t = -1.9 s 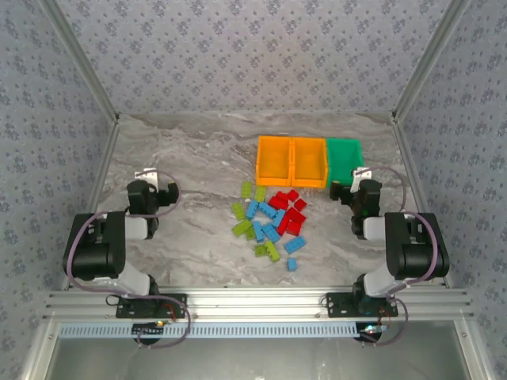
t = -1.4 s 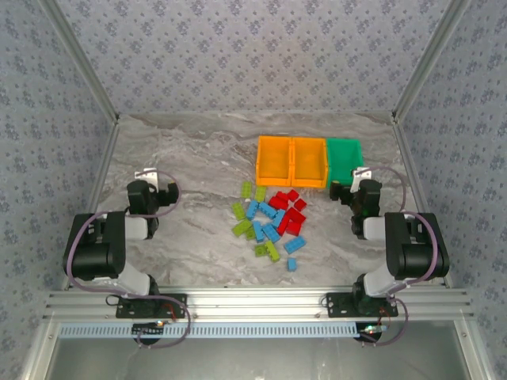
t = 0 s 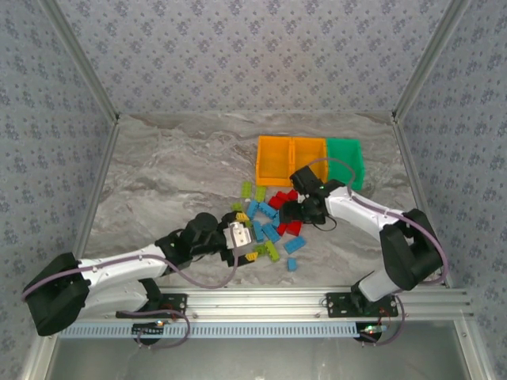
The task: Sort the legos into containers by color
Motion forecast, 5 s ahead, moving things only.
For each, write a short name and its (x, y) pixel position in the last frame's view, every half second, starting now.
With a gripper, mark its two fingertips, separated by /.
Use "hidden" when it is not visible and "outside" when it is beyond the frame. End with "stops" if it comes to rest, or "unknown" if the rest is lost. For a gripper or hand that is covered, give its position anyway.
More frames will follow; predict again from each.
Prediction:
small red brick: (293, 228) (293, 228) (293, 228) hidden hidden hidden (337, 161) stops
robot's left gripper: (248, 221)/(256, 251) (249, 217)/(258, 248) (249, 216)/(258, 246) (249, 217)/(259, 247) (249, 218)/(259, 247) (248, 216)/(259, 245) (244, 212)/(257, 240) (242, 212)/(256, 240) (247, 218)/(258, 246) stops
robot's right gripper: (286, 219)/(308, 220) (284, 224)/(301, 226) (292, 226)/(307, 229) (286, 227)/(304, 230) (292, 227)/(305, 229) (330, 172)/(342, 179) (338, 155)/(352, 163) (309, 184)/(330, 192) (294, 244)/(318, 253) (290, 240)/(305, 246) (306, 239)/(315, 243)

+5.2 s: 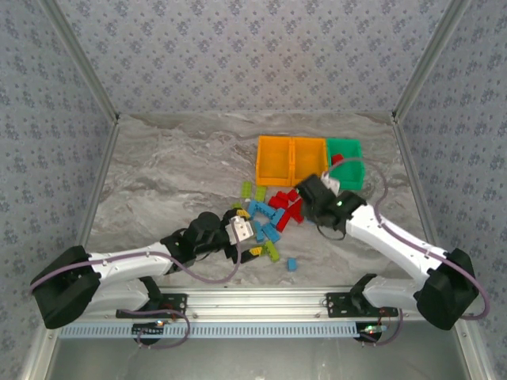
long green brick: (272, 251) (272, 251) (272, 251) hidden hidden hidden hidden hidden (277, 168) stops
robot's left gripper: (249, 218)/(260, 247) (243, 211)/(257, 238) (228, 201)/(249, 220) (237, 231)/(260, 225) (267, 261)/(283, 253) (273, 259)/(282, 255) (272, 258)/(278, 256) (273, 194)/(279, 193) (272, 161)/(277, 160) (266, 166)/(277, 165) (229, 204)/(242, 214)
robot's right gripper: (308, 209)/(317, 212) (306, 157)/(316, 160) (311, 156)/(327, 161) (308, 212)/(336, 213) (321, 212)/(352, 218) (322, 214)/(352, 220) (309, 222)/(337, 227) (318, 214)/(344, 220) (318, 213)/(344, 221) (319, 216)/(344, 224) (288, 251)/(313, 252)

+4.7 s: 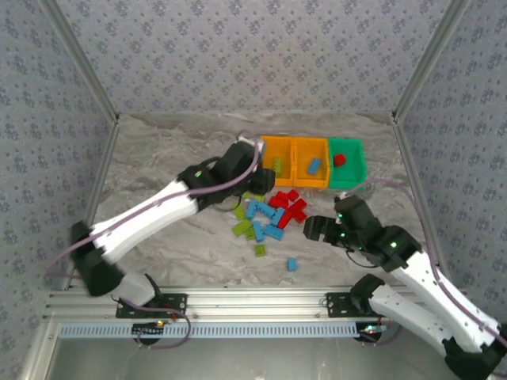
small blue brick: (292, 264) hidden hidden hidden (303, 158) stops
small green brick: (260, 250) (260, 250) (260, 250) (260, 250) (260, 250) hidden hidden hidden hidden hidden (281, 168)
robot's left gripper: (256, 174)/(270, 176) (220, 216)/(233, 235) (226, 227)/(235, 259) (226, 220)/(236, 252) (221, 215)/(237, 243) (242, 235)/(268, 238) (253, 249)/(270, 249) (256, 248)/(264, 248) (263, 165)/(272, 165) (273, 154)/(284, 154) (249, 159)/(262, 161)
robot's right gripper: (308, 226)/(333, 232) (281, 255)/(301, 255) (293, 251)/(298, 252) (321, 165)/(326, 166) (312, 152)/(323, 154) (305, 166)/(328, 169) (314, 210)/(339, 214) (303, 217)/(327, 220) (305, 205)/(328, 209) (308, 203)/(331, 209) (299, 214)/(323, 219)

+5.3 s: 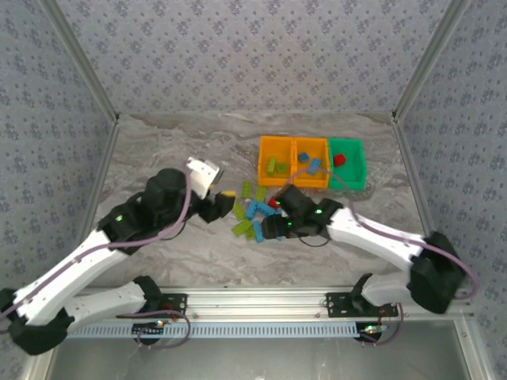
long blue brick: (258, 231) (258, 231) (258, 231) (258, 227) (261, 217) (309, 156) hidden (309, 157) stops
robot's left gripper: (218, 182)/(234, 193) (205, 212)/(218, 233) (205, 210)/(219, 233) (209, 213)/(223, 244) (216, 219)/(226, 252) (212, 210)/(227, 240) (209, 208)/(225, 237) (211, 210)/(226, 239) stops
robot's right gripper: (267, 230)/(288, 229) (252, 228)/(265, 226) (252, 222)/(260, 222) (254, 221)/(262, 220) (263, 198)/(270, 197) (310, 147)/(316, 147) (306, 144)/(320, 145) (283, 207)/(304, 208) (282, 218)/(296, 224) (283, 221)/(295, 227) (292, 223)/(300, 227)

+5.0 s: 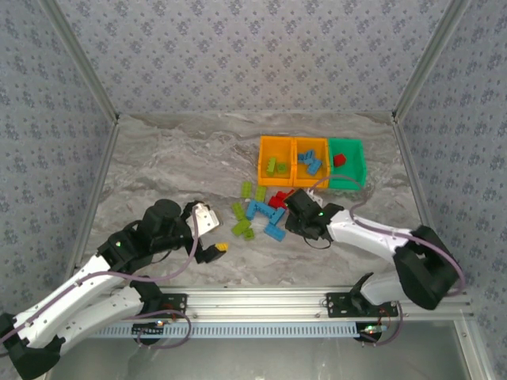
small green brick: (248, 234) (248, 234) (248, 234) (248, 234) hidden hidden hidden hidden hidden (278, 159) (278, 159)
robot's left gripper: (212, 213)/(226, 243) (218, 220)/(228, 252) (216, 219)/(227, 250) (217, 213)/(234, 238) (233, 228)/(252, 229) (243, 234)/(258, 232) (246, 233)/(254, 232) (257, 181)/(265, 180) (268, 155)/(279, 154) (243, 185)/(256, 190) (213, 220)/(227, 250)
robot's right gripper: (292, 223)/(301, 227) (340, 158)/(348, 162) (340, 151)/(354, 156) (309, 162)/(331, 165) (301, 212)/(328, 209) (303, 211)/(330, 209) (291, 218)/(316, 216) (302, 202)/(327, 206) (307, 205)/(332, 211) (298, 214)/(323, 217) (291, 218)/(315, 213)

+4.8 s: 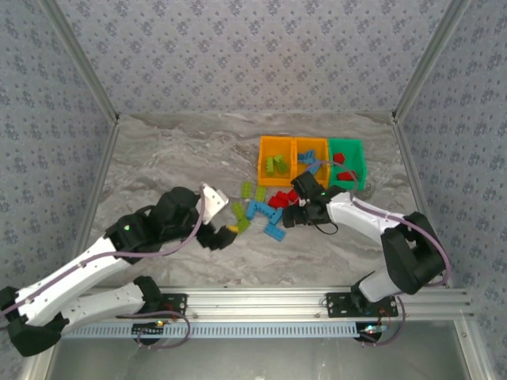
long blue brick: (275, 232) (275, 232) (273, 234) (273, 234) (273, 234) (273, 234) (273, 234) hidden hidden hidden (309, 166)
robot's left gripper: (218, 207)/(236, 228) (218, 231)/(226, 263) (218, 228)/(226, 260) (207, 213)/(222, 244) (193, 205)/(214, 233) (186, 195)/(212, 204) (246, 223)/(271, 230) (266, 232)/(287, 239) (269, 233)/(284, 239) (278, 175)/(295, 180) (306, 144)/(324, 152)
robot's right gripper: (289, 220)/(313, 217) (292, 217)/(307, 213) (290, 221)/(298, 218) (332, 174)/(340, 176) (337, 161)/(349, 167) (305, 165)/(325, 167) (310, 198)/(340, 202) (316, 201)/(347, 206) (316, 203)/(347, 208) (315, 201)/(343, 206) (331, 207)/(358, 218)

